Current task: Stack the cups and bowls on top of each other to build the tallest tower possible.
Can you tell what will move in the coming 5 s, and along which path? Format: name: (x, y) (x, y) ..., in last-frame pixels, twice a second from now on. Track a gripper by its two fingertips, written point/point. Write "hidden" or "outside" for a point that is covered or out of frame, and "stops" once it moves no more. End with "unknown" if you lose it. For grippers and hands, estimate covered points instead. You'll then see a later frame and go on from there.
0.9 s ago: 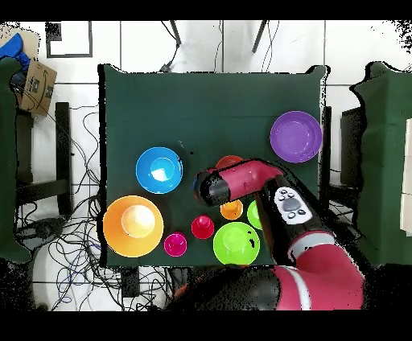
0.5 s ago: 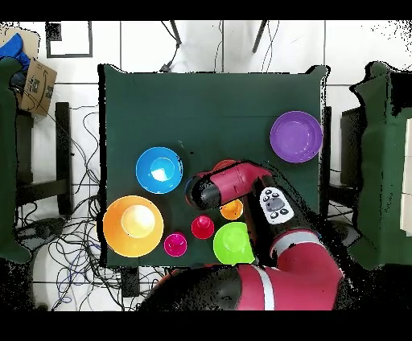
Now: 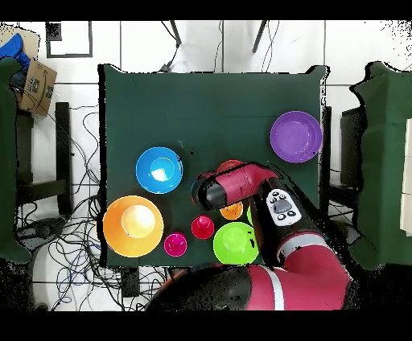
small red bowl: (232, 177) (232, 174) (220, 173) (212, 170) (213, 161) (213, 150) (213, 146) stops
gripper: (216, 176)/(216, 176) (217, 173)/(217, 173) (206, 174)/(206, 174) (194, 170)/(194, 170) (197, 163)/(197, 163) (199, 148)/(199, 148) (198, 144)/(198, 144) (196, 147)/(208, 146) (199, 149)/(211, 149) (208, 151)/(221, 152) (217, 159)/(231, 161)

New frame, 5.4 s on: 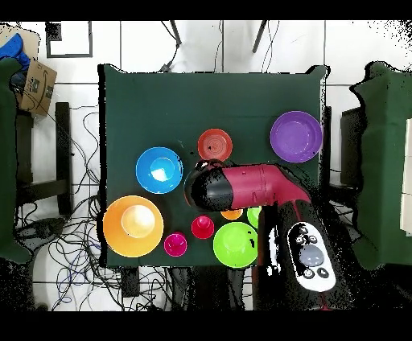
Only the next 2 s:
gripper: (215, 164)/(228, 166) (205, 165)/(218, 166) (199, 167)/(213, 168) (201, 167)/(215, 169) (207, 169)/(221, 171)

